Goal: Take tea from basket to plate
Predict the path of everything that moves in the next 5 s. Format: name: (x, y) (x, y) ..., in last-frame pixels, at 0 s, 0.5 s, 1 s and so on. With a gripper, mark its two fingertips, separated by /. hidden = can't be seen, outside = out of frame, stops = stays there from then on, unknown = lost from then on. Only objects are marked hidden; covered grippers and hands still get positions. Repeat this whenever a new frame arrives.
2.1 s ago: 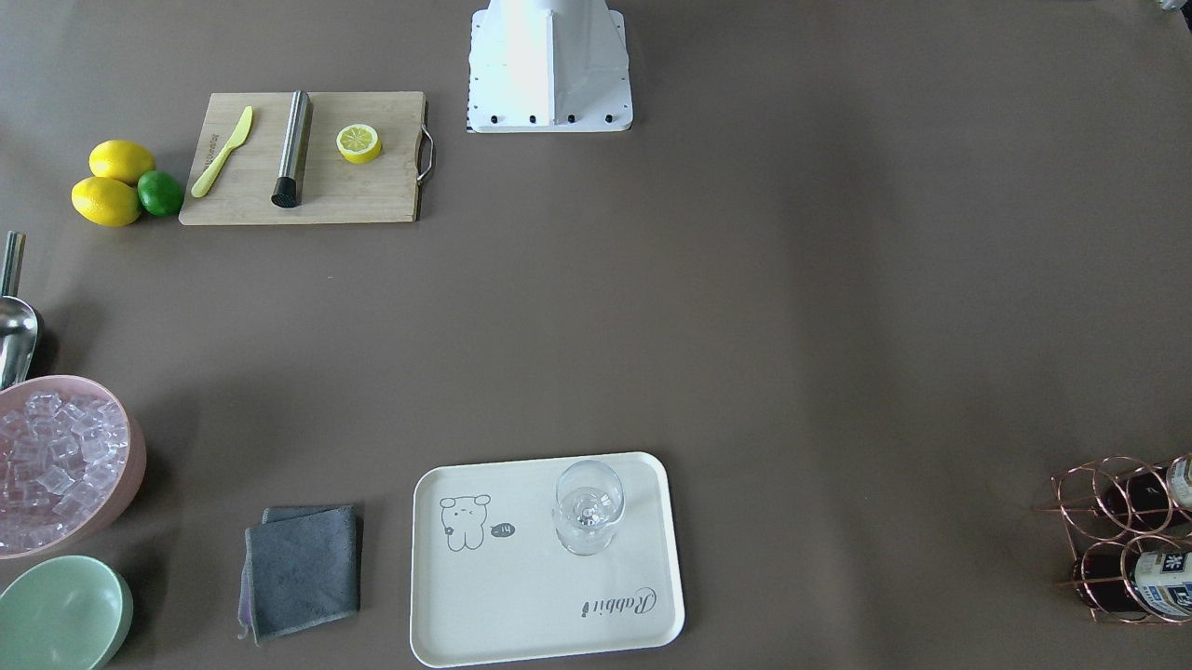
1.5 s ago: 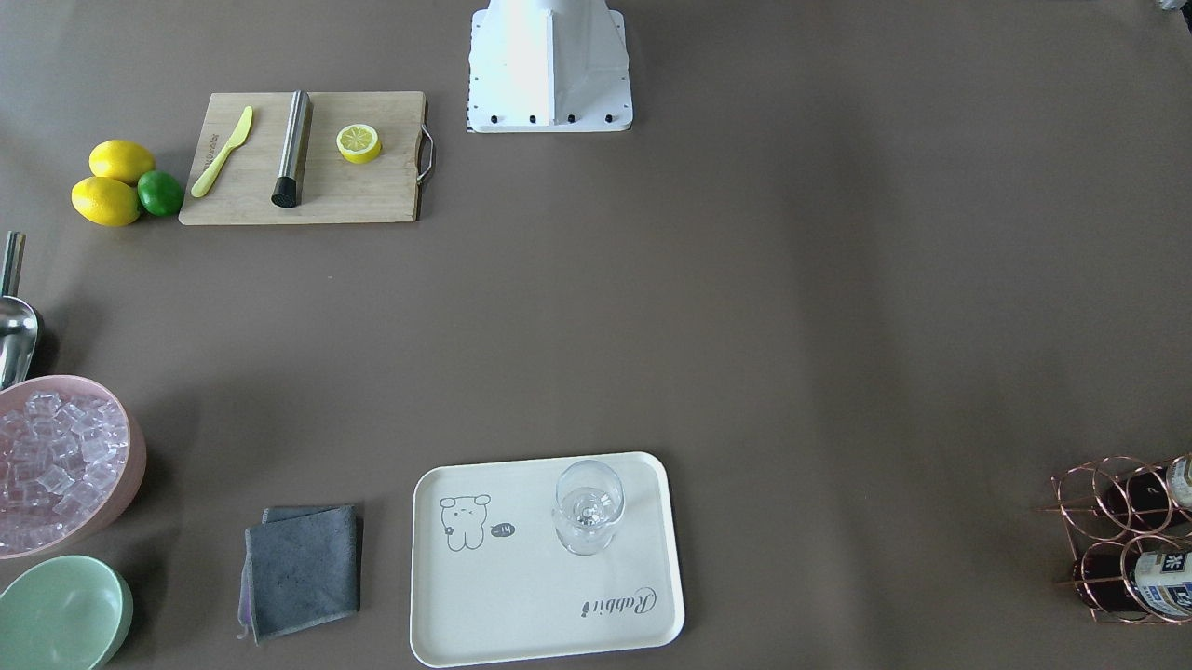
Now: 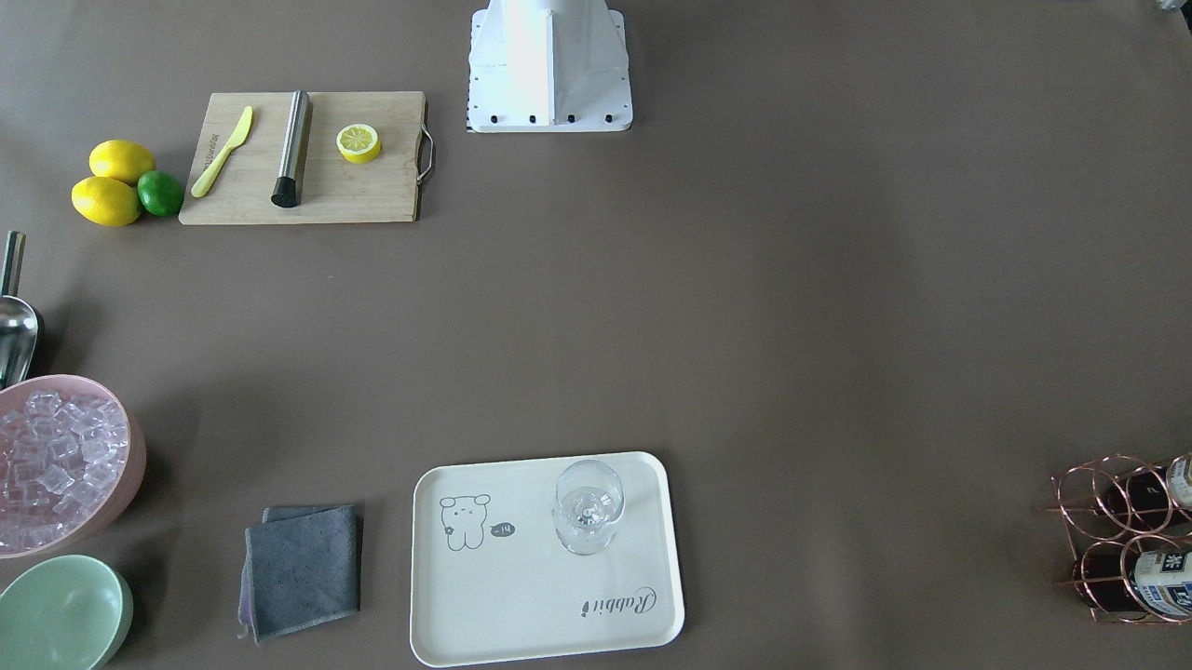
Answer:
copper wire basket: (1140, 540) (1140, 540) (1140, 540) (1140, 540) (1140, 540) (1140, 540) (1140, 540) (1140, 540) (1140, 540) (1143, 532) (1148, 516)
robot's right gripper: outside outside outside (29, 215)/outside (99, 217)/(25, 283) (146, 259)/(74, 331) (162, 276)/(90, 353) (162, 309)/(95, 387) (178, 296)/(117, 375) (210, 288)/(157, 368) (256, 260)/(213, 339)

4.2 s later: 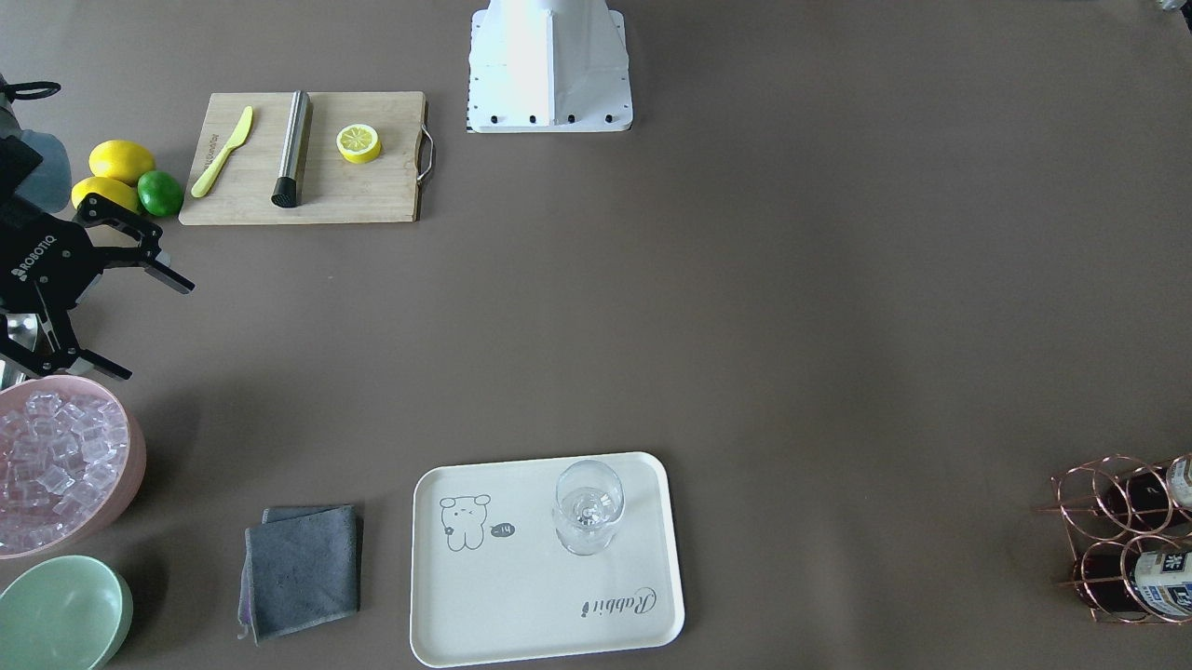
copper wire basket: (1140, 540) (1145, 524) (1150, 509) (1145, 485) (1029, 370) (912, 281) (790, 273) (671, 261) (579, 222) (549, 234) (535, 259)
white-capped tea bottle: (1149, 579) (1156, 567) (1163, 555) (1157, 533) (1010, 413) (868, 320) (741, 313) (618, 302) (524, 260) (488, 263) (467, 278)
white-capped tea bottle: (1166, 493) (1172, 480) (1179, 468) (1173, 445) (1046, 326) (918, 233) (793, 229) (671, 221) (581, 184) (548, 197) (530, 222)
white-capped tea bottle: hidden hidden hidden hidden hidden (1015, 311) (888, 297) (765, 280) (667, 244) (628, 252) (605, 272)
robot's left gripper: outside outside outside outside outside (1069, 195)/(1084, 213) (902, 176)/(915, 194) (707, 145)/(714, 162) (596, 136)/(600, 152) (551, 156)/(556, 171) (536, 164)/(539, 178)
robot's right gripper: (190, 294)/(132, 374) (232, 276)/(184, 355) (276, 251)/(235, 331) (290, 246)/(252, 325) (296, 242)/(260, 320) (299, 239)/(264, 317) (300, 237)/(265, 314) (297, 236)/(262, 313) (289, 233)/(254, 309) stops

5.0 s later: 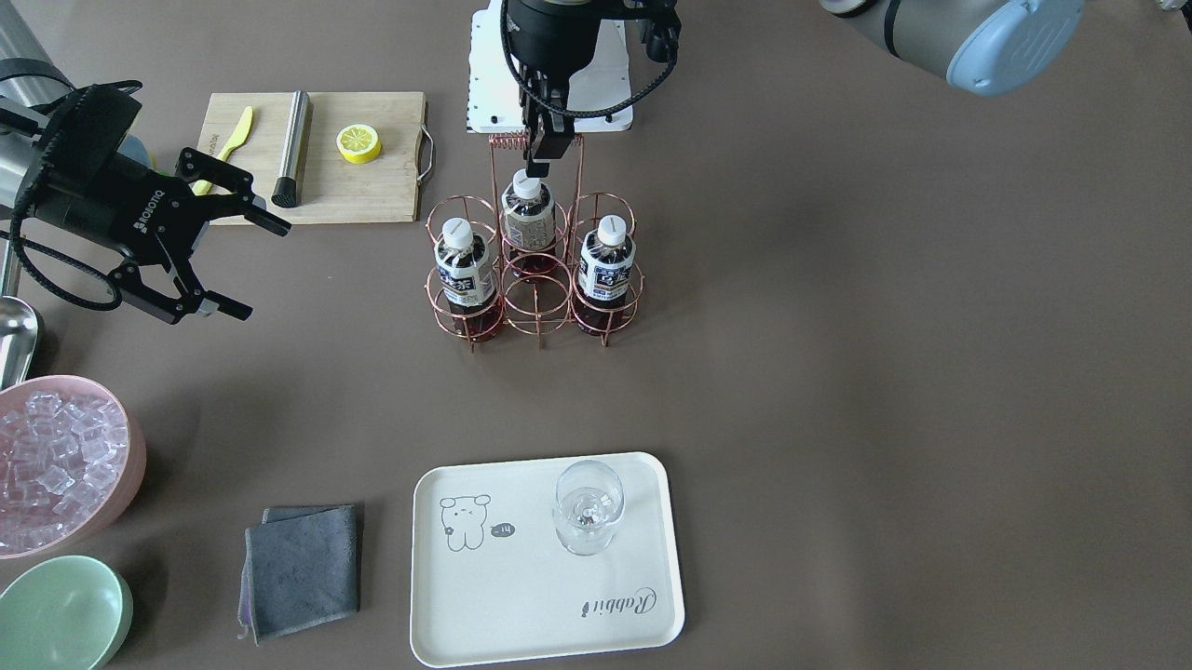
white-capped tea bottle: (466, 279) (466, 282) (466, 284) (466, 287) (466, 287) (466, 287) (466, 287) (466, 287) (465, 286) (462, 275) (450, 258)
robot's right gripper: (288, 235)/(252, 311) (290, 235)/(253, 311) (358, 211)/(332, 287) (449, 182)/(434, 255) (464, 184)/(451, 255) (466, 197)/(452, 267) (465, 217)/(447, 284) (468, 225)/(451, 286) (468, 243)/(461, 268) (465, 233)/(458, 258) (455, 199)/(447, 225)

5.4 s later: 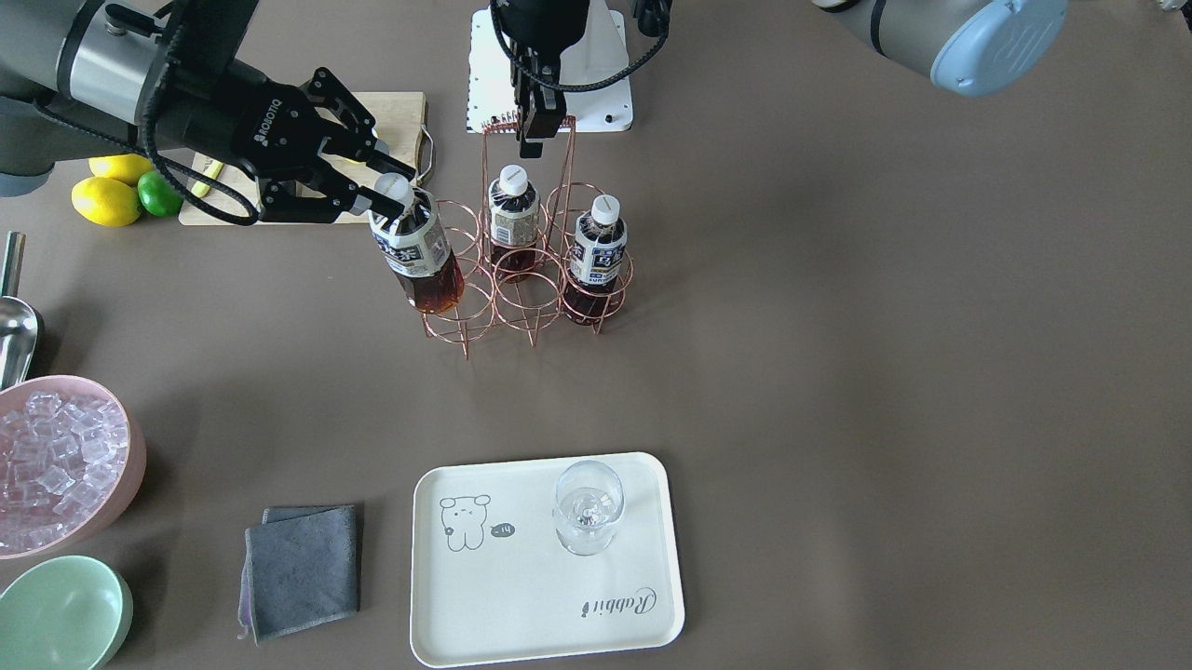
copper wire basket: (525, 253) (525, 249) (525, 245) (533, 243) (623, 260) (713, 276) (876, 346) (1071, 437) (1110, 479) (1124, 513) (1133, 540)
white-capped tea bottle: (417, 246) (423, 316) (429, 386) (434, 453) (437, 484) (440, 516) (448, 523) (459, 520) (463, 520) stops
white-capped tea bottle: (512, 222) (515, 218) (519, 214) (529, 212) (620, 226) (711, 240) (883, 306) (1089, 393) (1136, 435) (1155, 470) (1168, 498)
white-capped tea bottle: (596, 259) (597, 257) (599, 255) (608, 255) (702, 275) (796, 296) (960, 372) (1153, 473) hidden hidden hidden
robot's left gripper: (529, 146)/(532, 159) (531, 147)/(534, 161) (535, 144)/(539, 158) (545, 133)/(548, 147) (606, 132)/(610, 146) (752, 167)/(757, 182) (1038, 221)/(1047, 239) outside outside outside outside
robot's right gripper: (410, 179)/(401, 209) (390, 171)/(377, 203) (400, 269)/(382, 303) (450, 403)/(430, 435) (450, 472)/(430, 502) (444, 490)/(423, 520) (450, 490)/(428, 519) (458, 489)/(436, 517) (462, 484)/(441, 512) (467, 481)/(446, 508) (480, 461)/(433, 519)

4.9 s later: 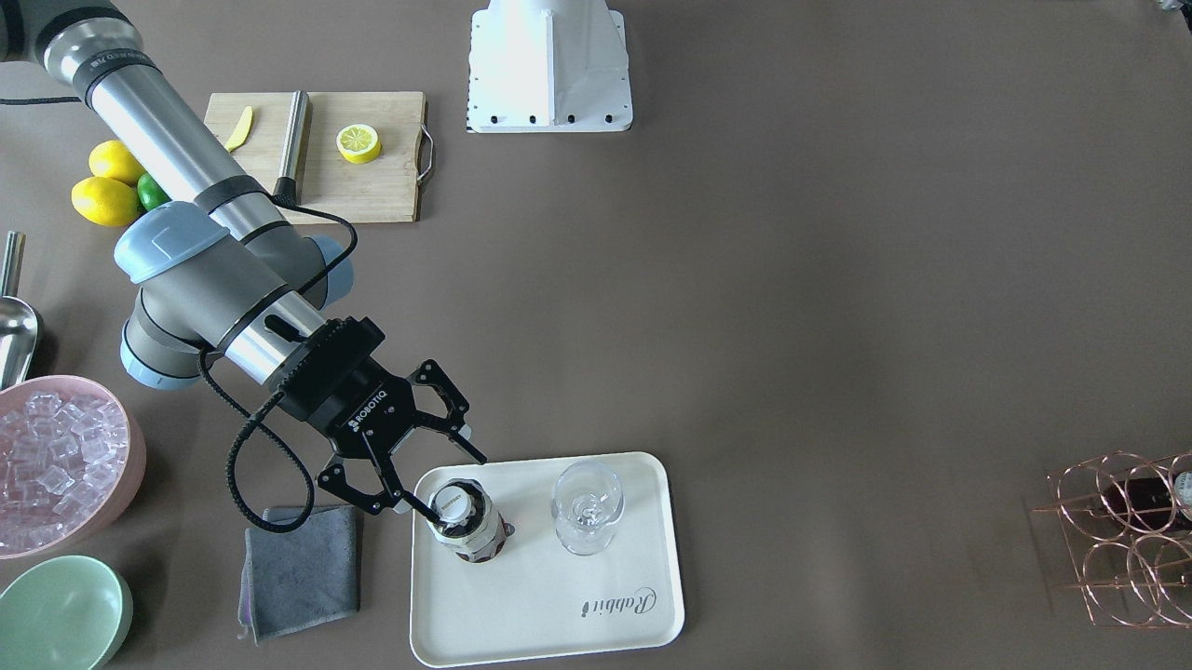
robot's right gripper: (478, 470)/(440, 515) (482, 438)/(422, 514) (419, 381)/(367, 463) (280, 346)/(223, 424) (123, 329)/(62, 397) (41, 265)/outside outside outside outside outside outside

